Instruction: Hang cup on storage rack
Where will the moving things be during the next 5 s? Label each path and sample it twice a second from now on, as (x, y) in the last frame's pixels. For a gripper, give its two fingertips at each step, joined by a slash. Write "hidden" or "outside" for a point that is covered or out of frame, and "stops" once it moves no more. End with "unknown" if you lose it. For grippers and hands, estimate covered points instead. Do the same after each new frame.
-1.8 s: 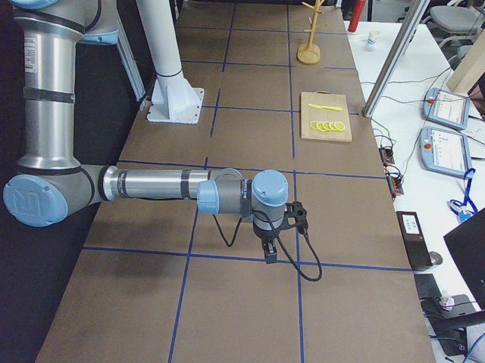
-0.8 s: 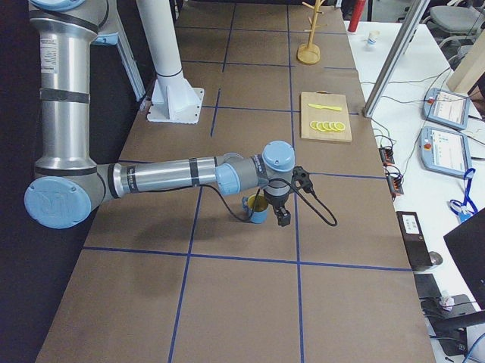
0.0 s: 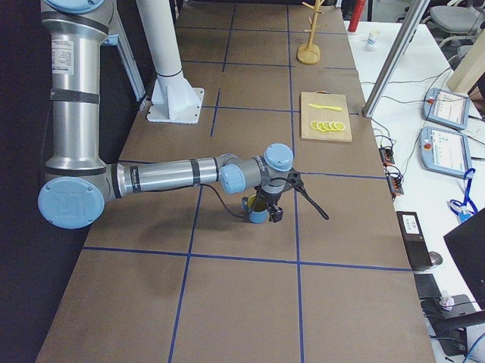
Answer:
blue cup with yellow interior: (257, 209) (257, 209) (257, 209) (257, 209) (264, 191) (282, 142) (272, 108) (264, 104) (258, 101) stops
robot's right gripper: (259, 201)/(270, 220) (259, 204)/(270, 223) (257, 209)/(267, 226) (260, 210)/(265, 219) (273, 191)/(274, 191) (286, 147)/(286, 148) (273, 111)/(273, 112) (259, 99)/(259, 99) (257, 101)/(257, 103) (264, 89)/(264, 100) (288, 95)/(291, 109)

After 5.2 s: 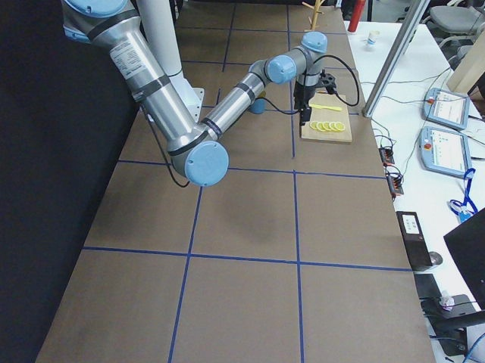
blue cup with yellow interior: (258, 101) (258, 101) (258, 101) (258, 101) (258, 101) (258, 101) (258, 101) (258, 101) (258, 101) (258, 101) (269, 88)
robot's left gripper: outside outside outside outside/(278, 3) (285, 25)/(273, 29) (281, 54)/(267, 58) (268, 81)/(253, 85) (263, 91)/(248, 95) (259, 95)/(246, 99) (255, 98)/(251, 99) (257, 93)/(254, 93)
robot's right gripper: (296, 110)/(302, 125) (297, 161)/(308, 181) (268, 218)/(276, 244) (255, 233)/(260, 260) (259, 232)/(264, 259) stops

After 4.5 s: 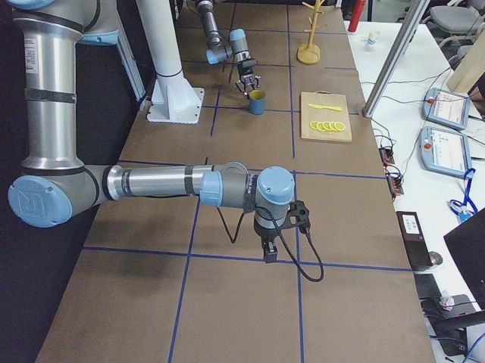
blue cup with yellow interior: (258, 101) (269, 88) (281, 75) (292, 62) (306, 45) (312, 32) (317, 19) (321, 6) (322, 4) (323, 7) (324, 8)
robot's left gripper: (255, 98)/(251, 99) (257, 93)/(254, 94) (268, 81)/(267, 80) (283, 63)/(284, 60) (302, 39)/(304, 35) (314, 16)/(316, 12) (318, 3)/outside outside (315, 3)/outside (319, 5)/(321, 1) (321, 6)/(323, 2)
robot's right gripper: (262, 231)/(267, 257) (262, 231)/(267, 257) (263, 229)/(268, 256) (264, 228)/(270, 255) (265, 225)/(271, 252) stops

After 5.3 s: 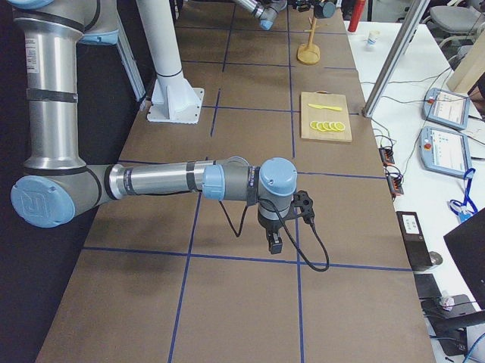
blue cup with yellow interior: (325, 9) (322, 12) (320, 15) stops
robot's left gripper: (319, 7)/(321, 3) (317, 8)/(319, 5) (314, 12)/(316, 8) (312, 15)/(315, 11) (308, 17)/(314, 5) (295, 8)/outside (288, 6)/outside (290, 12)/(290, 7) (298, 6)/(293, 10) outside/(299, 1) outside

